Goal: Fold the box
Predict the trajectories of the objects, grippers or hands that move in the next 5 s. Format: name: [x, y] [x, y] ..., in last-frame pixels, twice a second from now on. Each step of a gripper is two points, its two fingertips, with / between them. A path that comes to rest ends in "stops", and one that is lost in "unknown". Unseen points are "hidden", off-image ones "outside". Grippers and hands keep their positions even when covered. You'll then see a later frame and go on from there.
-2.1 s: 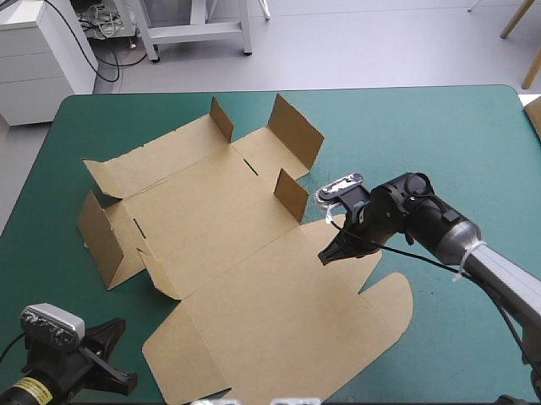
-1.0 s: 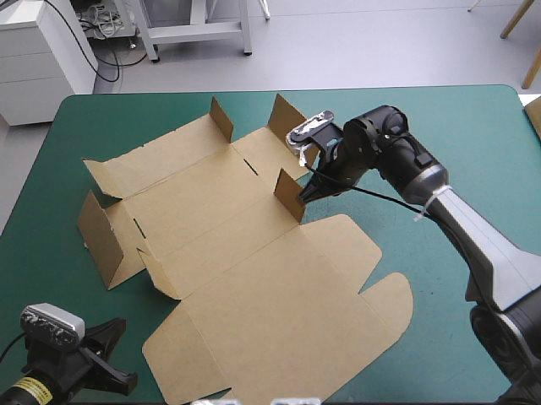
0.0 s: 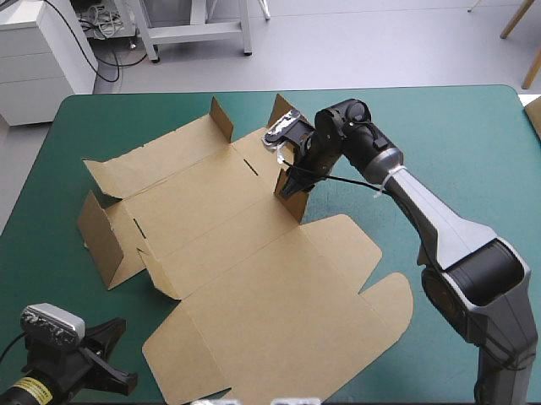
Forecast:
brown cardboard box: [243, 256] [243, 256] [243, 256] [247, 256] [270, 247] [259, 262] [261, 279] [282, 285] [284, 283] stops
right gripper: [286, 190]/[306, 175] [285, 196]/[304, 184] [286, 199]/[301, 190] [289, 198]/[294, 194] [302, 191]/[306, 186] [279, 200]/[281, 194] [276, 213]/[276, 206] [295, 218]/[297, 209] [298, 205]/[306, 189] [302, 192]/[315, 169] [370, 232]/[396, 194]

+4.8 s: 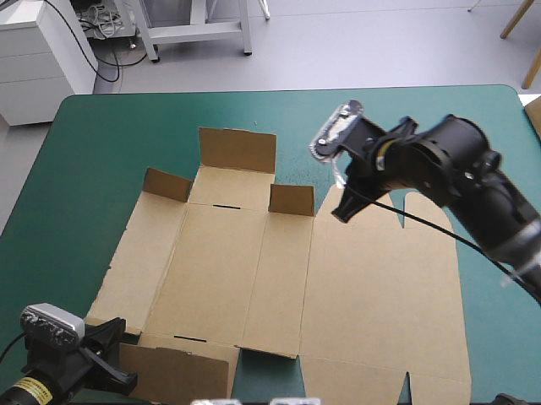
left gripper: [118, 320]/[124, 322] [118, 320]/[124, 322] [118, 320]/[124, 322] [116, 318]/[126, 323] [113, 301]/[131, 307] [112, 275]/[137, 282] [114, 250]/[141, 258] [127, 229]/[143, 238] [123, 219]/[131, 236] [122, 240]/[131, 258] [134, 264]/[146, 276]
right gripper: [344, 197]/[366, 160] [399, 271]/[429, 233] [420, 309]/[435, 292] [420, 317]/[424, 313] stops

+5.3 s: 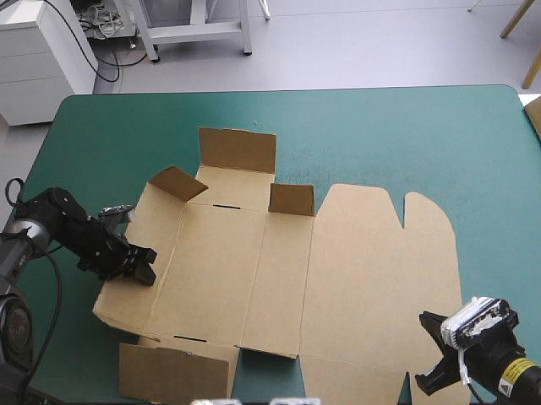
brown cardboard box: [287, 280] [265, 281] [269, 266] [287, 281] [293, 289] [296, 293] [296, 295] [296, 295] [296, 295] [295, 297] [292, 299]
left gripper: [142, 272]/[153, 281] [128, 265]/[133, 269] [165, 192]/[170, 197] [228, 175]/[230, 181] [243, 182]/[244, 189] [250, 190]/[251, 197] [247, 197]/[248, 204] [247, 197]/[248, 204] [247, 197]/[248, 204] [248, 198]/[249, 204] [251, 198]/[252, 205]
right gripper: [420, 318]/[424, 314] [420, 318]/[424, 314] [420, 318]/[424, 314] [420, 318]/[424, 314] [420, 318]/[425, 313] [419, 319]/[427, 311] [411, 323]/[436, 306] [420, 243]/[452, 227] [397, 155]/[413, 146] [388, 137]/[396, 132] [390, 175]/[397, 169]

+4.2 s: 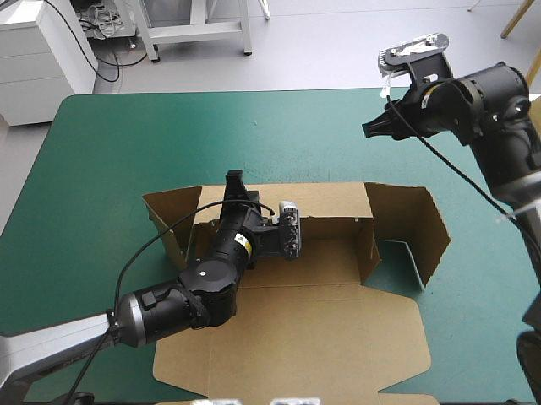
left gripper: [247, 197]/[248, 204] [250, 198]/[250, 204] [252, 198]/[253, 205] [255, 198]/[256, 205] [259, 198]/[260, 204] [263, 197]/[264, 204] [265, 197]/[265, 203] [265, 197]/[265, 203] [265, 197]/[265, 203] [265, 197]/[266, 205] [269, 199]/[270, 216]
right gripper: [386, 116]/[396, 111] [389, 153]/[396, 148] [391, 191]/[397, 185] [393, 228]/[398, 222] [387, 245]/[391, 239] [381, 262]/[384, 257] [383, 267]/[386, 262] [384, 260]/[387, 255] [368, 256]/[371, 251] [362, 252]/[368, 247] [365, 250]/[373, 245]

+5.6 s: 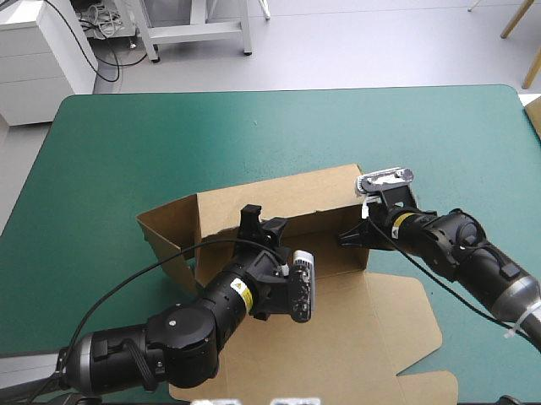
brown cardboard box: [298, 295] [309, 290] [317, 283] [320, 281] [320, 280] [320, 281] [320, 281] [320, 281] [320, 280] [330, 264] [348, 236]
left gripper: [279, 222]/[277, 253] [221, 161]/[237, 201] [172, 160]/[195, 183] [139, 207]/[158, 218] [114, 274]/[123, 279] [103, 306]/[109, 309] [103, 306]/[109, 309] [104, 306]/[110, 309] [104, 307]/[110, 309] [105, 307]/[111, 310] [104, 305]/[117, 310]
right gripper: [358, 230]/[365, 227] [368, 210]/[375, 208] [363, 184]/[371, 182] [358, 176]/[366, 173] [354, 177]/[362, 175] [351, 190]/[371, 184] [360, 167]/[386, 159] [363, 169]/[385, 163] [362, 188]/[375, 184] [377, 182]/[385, 180] [407, 152]/[415, 150]

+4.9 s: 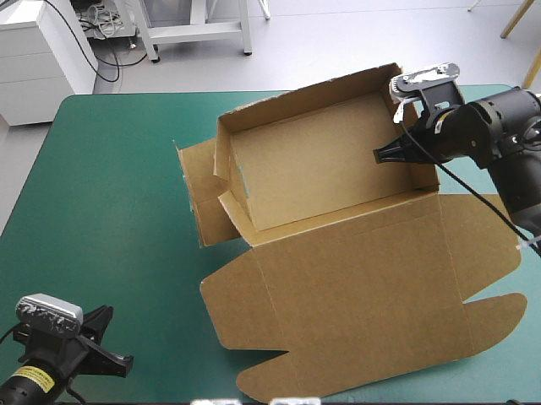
brown cardboard box: [348, 236] [349, 236] [352, 238] [353, 238] [351, 235] [344, 237] [346, 247] [339, 248] [329, 245] [309, 253] [292, 270]
left gripper: [105, 307]/[111, 310] [100, 301]/[135, 313] [125, 251]/[143, 257] [141, 211]/[149, 213] [185, 199]/[189, 203] [217, 191]/[219, 195] [222, 182]/[223, 186] [227, 175]/[228, 180] [234, 170]/[235, 175] [204, 172]/[211, 173] [200, 184]/[207, 185]
right gripper: [407, 152]/[414, 149] [409, 153]/[417, 150] [409, 153]/[417, 151] [409, 153]/[416, 150] [407, 150]/[415, 148] [395, 152]/[402, 149] [385, 156]/[392, 153] [373, 156]/[381, 153] [361, 154]/[369, 151] [350, 165]/[358, 163] [340, 186]/[347, 183]

